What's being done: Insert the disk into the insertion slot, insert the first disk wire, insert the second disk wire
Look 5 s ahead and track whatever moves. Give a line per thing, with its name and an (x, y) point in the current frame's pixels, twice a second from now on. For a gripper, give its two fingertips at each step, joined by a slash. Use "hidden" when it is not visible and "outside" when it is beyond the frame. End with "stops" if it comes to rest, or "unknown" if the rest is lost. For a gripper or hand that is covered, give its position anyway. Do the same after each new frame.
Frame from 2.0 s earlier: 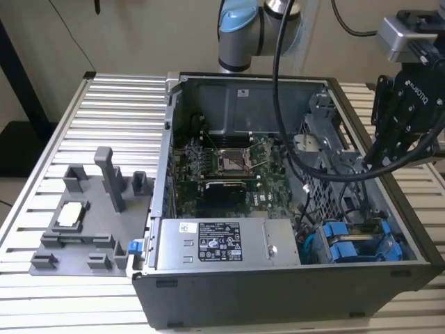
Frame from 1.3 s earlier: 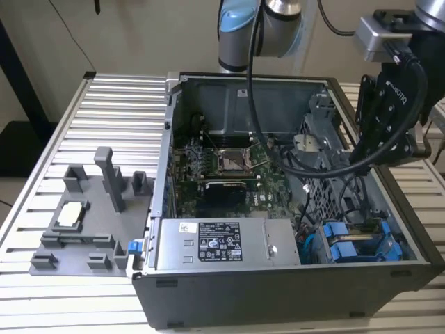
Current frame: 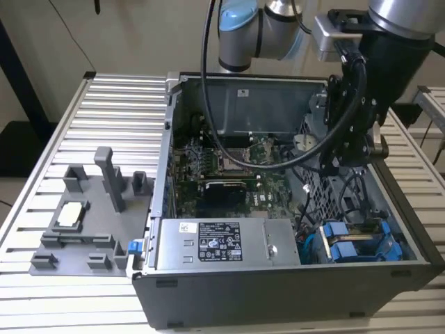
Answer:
gripper: (318, 168)/(321, 176) (311, 168)/(314, 176) (312, 169)/(314, 177) (312, 168)/(315, 176) (310, 169)/(313, 176) (309, 170)/(312, 177) (310, 172)/(313, 179) stops

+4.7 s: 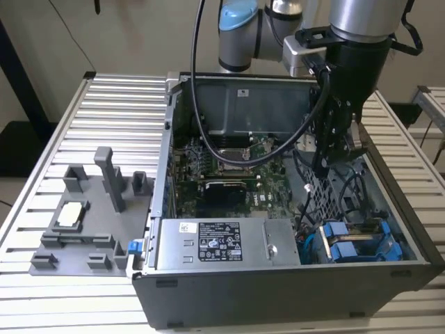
black disk cable: (301, 171) (301, 171) (302, 172) (306, 174) (310, 176) (315, 179) (320, 182) (324, 185) (328, 187) stops
gripper: (311, 175)/(313, 178) (311, 175)/(313, 178) (312, 175)/(313, 178) (314, 180)/(316, 183) (318, 187)/(320, 189) (323, 193)/(324, 196) (329, 198)/(331, 201) (338, 201)/(339, 204) (346, 205)/(348, 208) (351, 207)/(353, 210) (349, 202)/(351, 205)

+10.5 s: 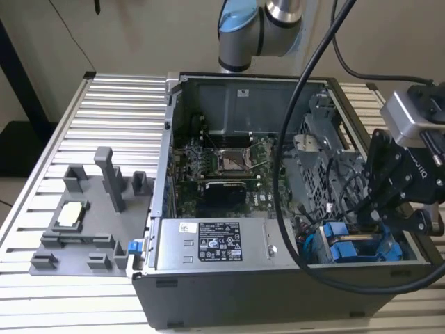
gripper: (353, 210)/(354, 213) (352, 212)/(353, 215) (351, 213)/(352, 216) (351, 215)/(352, 218) (350, 217)/(351, 220) (350, 217)/(351, 220) (352, 211)/(354, 219) (359, 202)/(362, 210) (366, 192)/(369, 200) (374, 191)/(377, 199) (376, 197)/(380, 205)

